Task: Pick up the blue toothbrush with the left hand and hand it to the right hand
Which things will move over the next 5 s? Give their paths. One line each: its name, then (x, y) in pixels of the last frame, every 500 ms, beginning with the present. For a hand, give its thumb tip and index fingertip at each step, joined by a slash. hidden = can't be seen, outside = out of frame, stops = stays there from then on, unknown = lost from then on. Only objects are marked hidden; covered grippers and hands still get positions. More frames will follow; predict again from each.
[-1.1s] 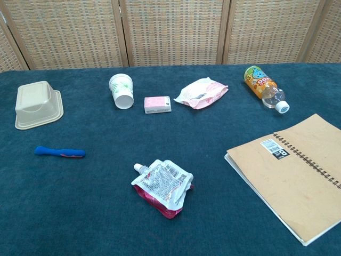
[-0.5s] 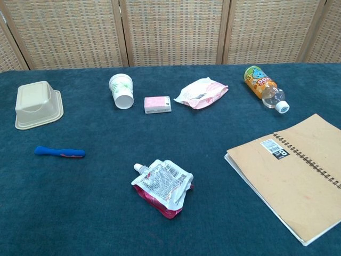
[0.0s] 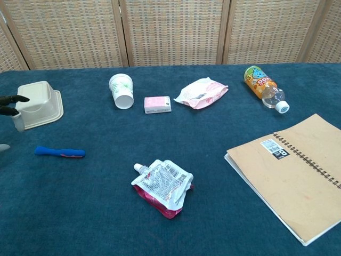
blue and red toothbrush-like stick: (60, 153) (60, 153) (59, 152) (59, 152) (60, 149) (64, 138) (112, 110) (182, 87) (230, 80) (245, 77) (249, 76)
left robot hand: (10, 146)/(22, 131) (37, 151)/(45, 140) (47, 154)/(52, 145) (49, 155)/(52, 148) (51, 153)/(54, 146) (52, 140)/(56, 134) (100, 116)/(103, 110) (169, 97)/(171, 91) (214, 93)/(215, 88) (227, 91)/(228, 86) (230, 90)/(231, 85)
right robot hand: outside outside outside outside outside outside outside outside (309, 80)/(298, 54) (282, 80)/(277, 56) (269, 76)/(270, 56)

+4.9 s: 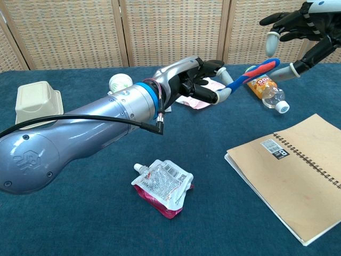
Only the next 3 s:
blue and red toothbrush-like stick: (249, 76) (250, 76) (251, 74) (252, 74) (252, 69) (272, 56) (305, 47)
left robot hand: (230, 90)/(231, 85) (231, 90)/(232, 85) (233, 90)/(233, 85) (232, 87)/(233, 83) (220, 87)/(222, 83) (170, 80)/(173, 78) (121, 70)/(126, 69)
right robot hand: (270, 77)/(270, 55) (267, 73)/(270, 58) (265, 71)/(270, 59) (265, 71)/(272, 60) (270, 63)/(278, 53) (292, 51)/(303, 41) (315, 49)/(330, 38)

